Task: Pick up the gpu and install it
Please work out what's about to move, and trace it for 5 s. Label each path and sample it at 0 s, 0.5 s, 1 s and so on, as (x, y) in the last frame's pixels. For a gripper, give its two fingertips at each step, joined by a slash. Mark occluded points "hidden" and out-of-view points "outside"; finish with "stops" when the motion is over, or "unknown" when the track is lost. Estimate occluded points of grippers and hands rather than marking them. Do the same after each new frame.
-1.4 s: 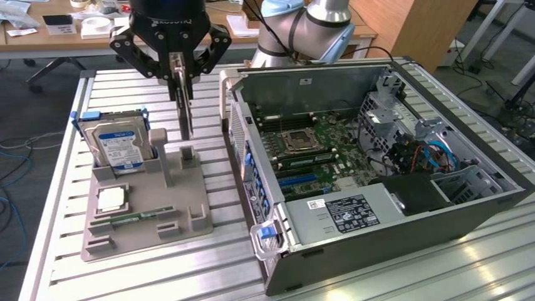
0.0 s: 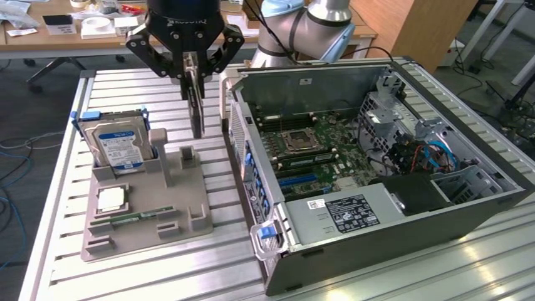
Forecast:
graphics card: (195, 99) (200, 98) (206, 97) (211, 97) (216, 96) (222, 96) (228, 95) (233, 95) (240, 95) (247, 94) (254, 94)
gripper: (199, 95)/(186, 96) (204, 94)/(191, 95) (209, 94)/(197, 95) (214, 93)/(202, 94) (219, 93)/(207, 94) (224, 93)/(212, 93) (229, 92)/(217, 93) (236, 92)/(224, 92) (242, 91)/(231, 92) (249, 90)/(238, 91) (254, 90)/(243, 91)

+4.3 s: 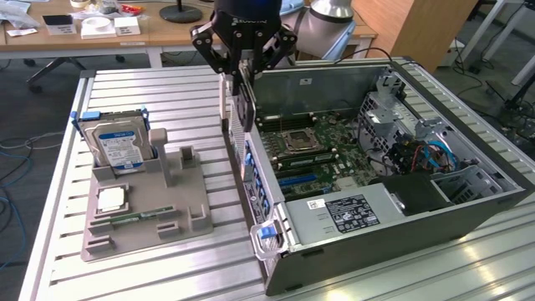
graphics card: (245, 94) (250, 94) (257, 93) (261, 93) (266, 93) (270, 92) (275, 92) (279, 91) (284, 90) (288, 90) (292, 89)
gripper: (246, 91)/(235, 91) (252, 90)/(241, 91) (257, 90)/(246, 91) (262, 89)/(251, 90) (266, 89)/(255, 90) (270, 89)/(259, 89) (275, 88)/(264, 89) (280, 88)/(269, 89) (284, 87)/(274, 88) (289, 87)/(278, 88) (293, 87)/(283, 87)

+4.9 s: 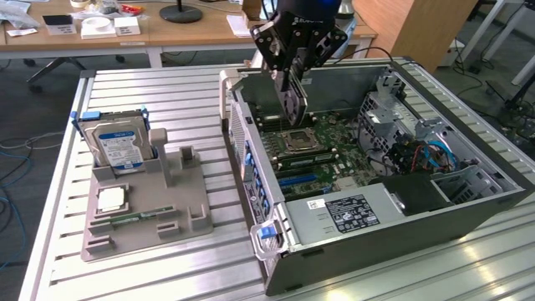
graphics card: (292, 89) (295, 89) (296, 89) (297, 89) (302, 89) (307, 88) (308, 88) stops
gripper: (292, 87)/(282, 87) (296, 86)/(286, 87) (297, 86)/(286, 87) (297, 86)/(287, 87) (302, 86)/(291, 87) (307, 86)/(297, 86) (308, 85)/(298, 86) stops

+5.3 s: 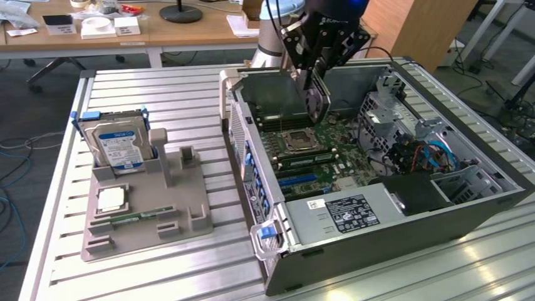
graphics card: (313, 87) (313, 87) (314, 87) (315, 87) (317, 86) (320, 85) (323, 84) (324, 84) stops
gripper: (313, 85)/(303, 86) (313, 85)/(304, 86) (314, 85)/(304, 86) (314, 85)/(304, 86) (317, 85)/(307, 85) (321, 84)/(311, 85) (324, 84)/(315, 85) (324, 84)/(315, 85) (326, 84)/(316, 85) (327, 84)/(318, 85) (330, 84)/(321, 84)

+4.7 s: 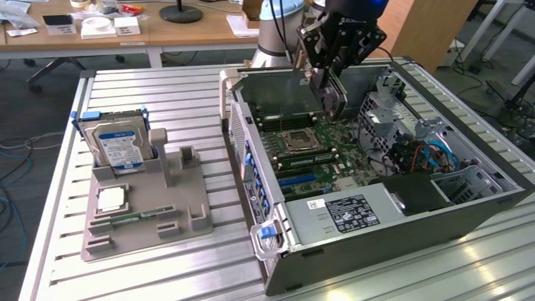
graphics card: (326, 84) (328, 84) (329, 84) (331, 83) (335, 83) (339, 82) (341, 82) (344, 82) (346, 81) stops
gripper: (329, 84)/(319, 84) (330, 84)/(321, 84) (330, 84)/(321, 84) (332, 83)/(323, 84) (336, 83)/(327, 84) (341, 83)/(332, 83) (345, 82)/(336, 83) (345, 82)/(336, 83) (347, 82)/(338, 83) (352, 82)/(343, 83) (353, 82)/(344, 82)

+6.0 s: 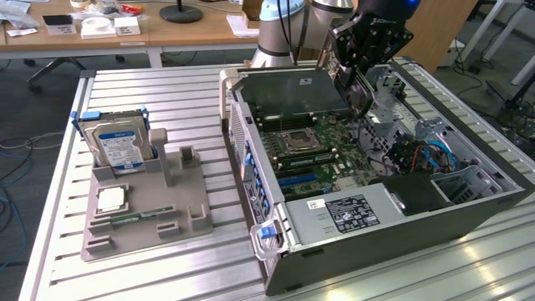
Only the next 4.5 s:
graphics card: (350, 80) (353, 80) (357, 79) (363, 78) (367, 77) (371, 77) (373, 76) stops
gripper: (354, 82)/(345, 82) (355, 82)/(347, 82) (361, 81)/(353, 82) (368, 81)/(360, 81) (373, 80)/(364, 81) (377, 80)/(368, 81) (379, 80)/(371, 80) stops

